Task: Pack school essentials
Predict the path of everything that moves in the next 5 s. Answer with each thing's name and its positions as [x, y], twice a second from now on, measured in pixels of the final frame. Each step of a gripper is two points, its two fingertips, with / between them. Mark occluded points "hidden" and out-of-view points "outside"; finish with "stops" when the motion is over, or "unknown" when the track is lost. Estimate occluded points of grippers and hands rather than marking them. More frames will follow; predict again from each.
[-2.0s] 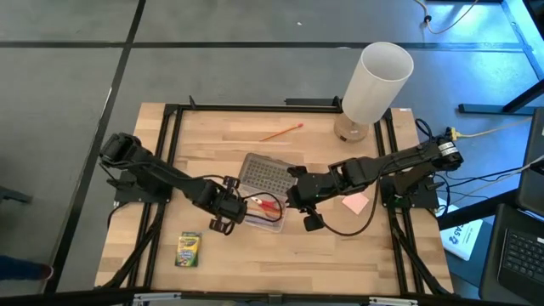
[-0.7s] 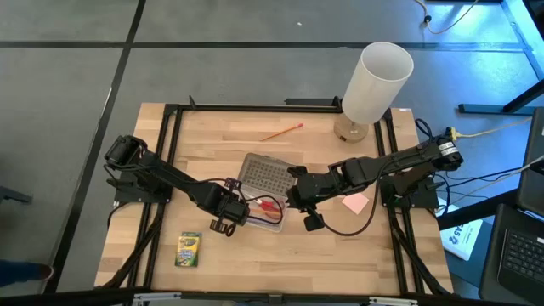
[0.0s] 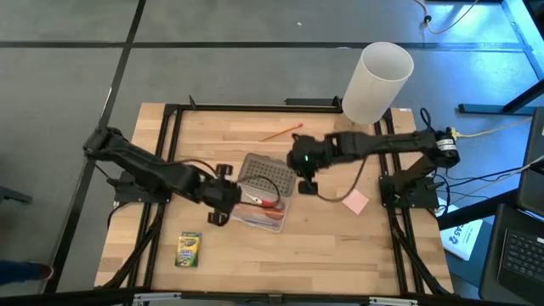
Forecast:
orange pencil: [281, 133] [281, 133] [281, 133] [281, 133] [281, 133] [281, 133] [284, 127] [286, 123] [285, 123] [283, 123] [278, 128]
robot's left gripper: [235, 192]/[234, 198] [223, 173]/[223, 180] stops
robot's right gripper: [292, 172]/[292, 169] [296, 136]/[297, 131] [299, 130]/[300, 124] [297, 129]/[298, 123] [297, 126]/[298, 120] [299, 128]/[300, 122] [299, 129]/[300, 124] [300, 131]/[301, 125] [300, 129]/[301, 128] [300, 130]/[300, 128] [296, 135]/[297, 132]

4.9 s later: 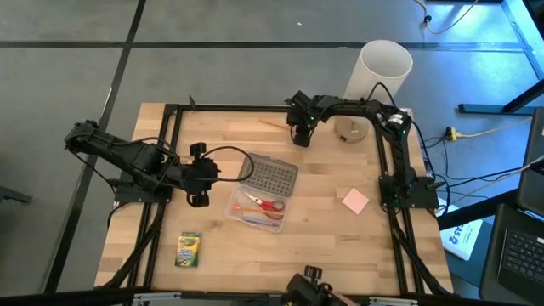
orange pencil: [280, 127] [273, 133] [271, 130] [265, 173] [263, 187] [262, 194] stops
robot's left gripper: [221, 172]/[221, 178] [221, 172]/[221, 178] [221, 172]/[221, 179] [221, 172]/[221, 178] [221, 172]/[221, 179] [221, 172]/[221, 179] [221, 172]/[221, 179] [221, 172]/[221, 179] [221, 172]/[221, 178] [216, 178]/[218, 184] [204, 198]/[206, 203]
robot's right gripper: [298, 133]/[298, 131] [292, 140]/[293, 138] [289, 140]/[289, 138] [278, 185]/[279, 182] [278, 206]/[279, 203] [281, 204]/[282, 202] [283, 204]/[283, 202] [283, 205]/[284, 202] [283, 206]/[284, 201] stops

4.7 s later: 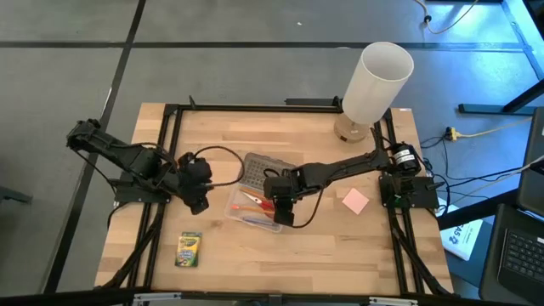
robot's left gripper: [212, 183]/[213, 189] [199, 208]/[201, 213] [188, 240]/[191, 244] [179, 250]/[183, 254] [185, 254]/[188, 258] [186, 253]/[191, 257] [177, 250]/[196, 260] [174, 251]/[196, 257] [174, 250]/[196, 256] [176, 250]/[197, 256] [179, 245]/[199, 253]
robot's right gripper: [278, 206]/[279, 200] [283, 212]/[283, 205] [282, 238]/[280, 230] [283, 244]/[281, 236] stops

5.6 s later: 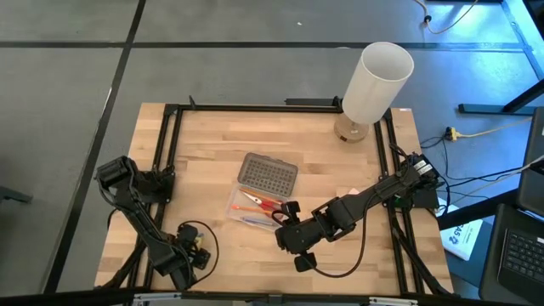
yellow crayon box: [190, 249] [191, 249] [192, 249] [196, 248] [210, 236] [233, 212] [240, 204] stops
robot's left gripper: [180, 244]/[200, 253] [181, 244]/[198, 252] [183, 244]/[197, 252] [187, 242]/[200, 251] [204, 229]/[213, 242] [226, 206]/[233, 220] [233, 194]/[244, 205] [239, 194]/[249, 204] stops
robot's right gripper: [282, 245]/[280, 236] [282, 245]/[280, 236] [282, 245]/[280, 236] [282, 245]/[280, 236] [282, 245]/[280, 236] [278, 229]/[277, 221] stops

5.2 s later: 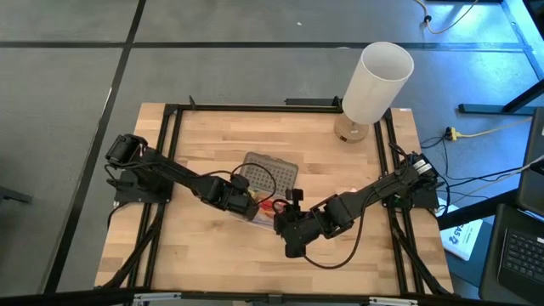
robot's left gripper: [238, 196]/[250, 204] [236, 195]/[252, 205] [237, 194]/[253, 206] [235, 200]/[245, 219] [233, 201]/[242, 223] [233, 199]/[240, 221] [230, 193]/[237, 216] [230, 191]/[238, 214] stops
robot's right gripper: [277, 225]/[277, 217] [277, 225]/[277, 217] [277, 225]/[277, 217] [275, 226]/[275, 218] [282, 228]/[283, 220] [320, 210]/[323, 204] [345, 200]/[350, 195] [351, 196]/[357, 194] [352, 196]/[358, 195] [337, 205]/[343, 203] [325, 204]/[330, 201]

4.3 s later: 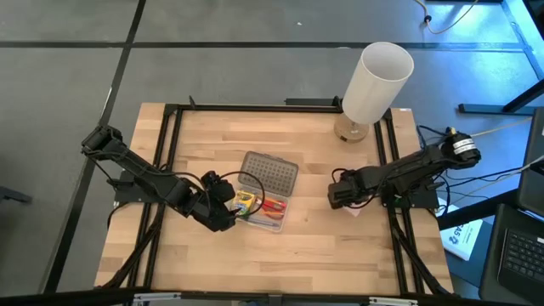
robot's left gripper: [231, 187]/[240, 209] [231, 189]/[239, 211] [234, 193]/[236, 217] stops
robot's right gripper: [347, 202]/[353, 201] [325, 207]/[330, 204] [328, 199]/[333, 195] [329, 201]/[334, 197] [329, 201]/[334, 197] [336, 207]/[344, 199] [341, 214]/[355, 199] [341, 214]/[353, 198] [340, 214]/[351, 198] stops

